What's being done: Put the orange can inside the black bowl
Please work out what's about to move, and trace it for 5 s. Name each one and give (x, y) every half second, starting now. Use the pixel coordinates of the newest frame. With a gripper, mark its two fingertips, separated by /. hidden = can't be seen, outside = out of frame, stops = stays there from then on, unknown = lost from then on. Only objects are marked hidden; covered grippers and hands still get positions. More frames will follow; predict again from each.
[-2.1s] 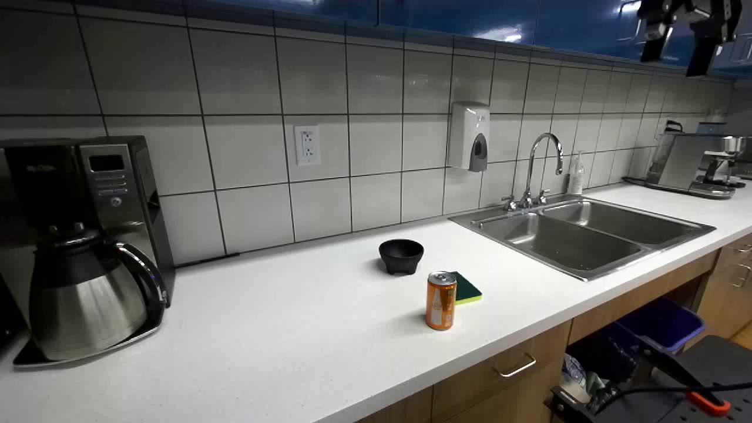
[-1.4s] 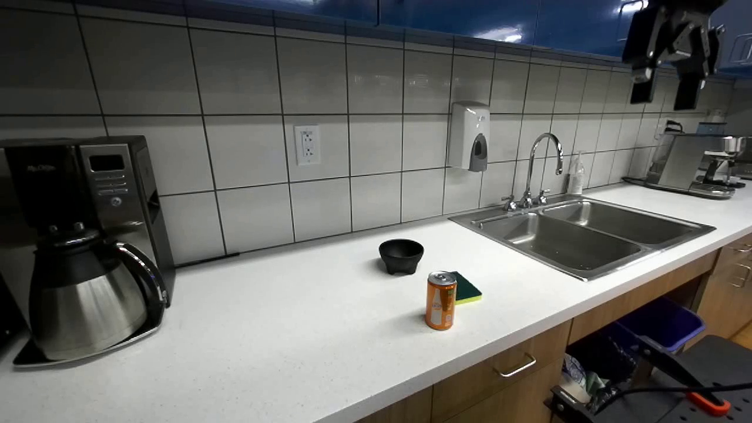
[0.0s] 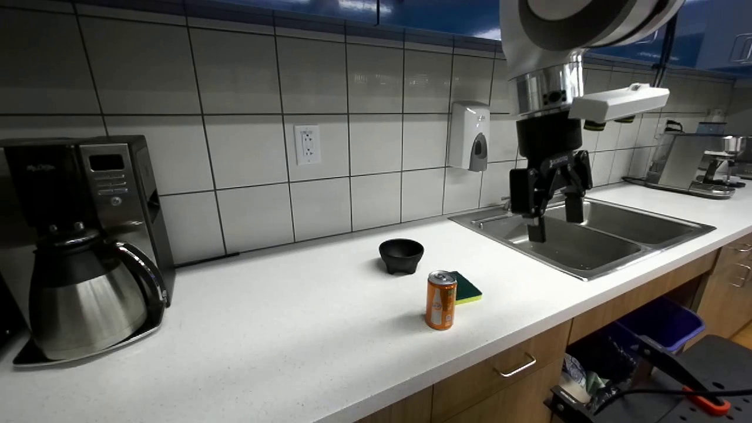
gripper: (571, 222)/(540, 240) (533, 250)/(500, 267) (498, 256)/(464, 271) (471, 259)/(438, 272) (458, 267)/(425, 281) (459, 274)/(427, 288) (462, 277)/(430, 292) (459, 276)/(427, 291) (448, 277)/(417, 292) (453, 281)/(424, 300) (451, 289)/(429, 304)

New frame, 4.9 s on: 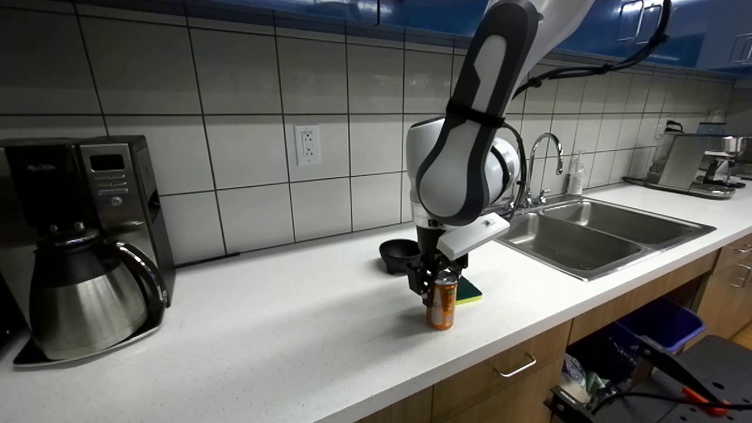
orange can: (442, 301) (443, 296) (443, 270) (438, 256) (433, 244) (427, 231) (420, 230) (413, 231) (406, 237) (400, 242) (401, 247)
gripper: (452, 288)/(428, 304) (449, 288)/(430, 301) (451, 264)/(430, 274) (449, 248)/(428, 256) (444, 234)/(422, 240) (437, 227)/(415, 232) (431, 229)/(409, 233) (423, 228)/(402, 232) (413, 232)/(392, 237) (409, 240)/(389, 245) (412, 237)/(384, 244)

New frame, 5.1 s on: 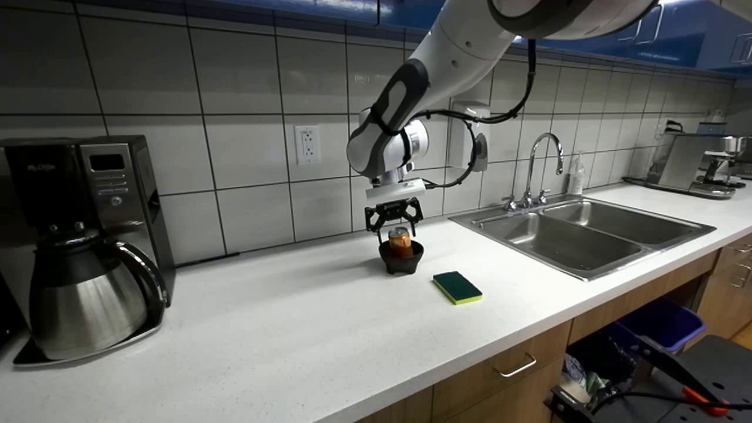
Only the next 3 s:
gripper: (413, 235)/(383, 243) (419, 233)/(389, 241) (424, 229)/(393, 236) (430, 217)/(398, 223) (448, 221)/(413, 227) (480, 239)/(441, 246) (504, 249)/(462, 258)

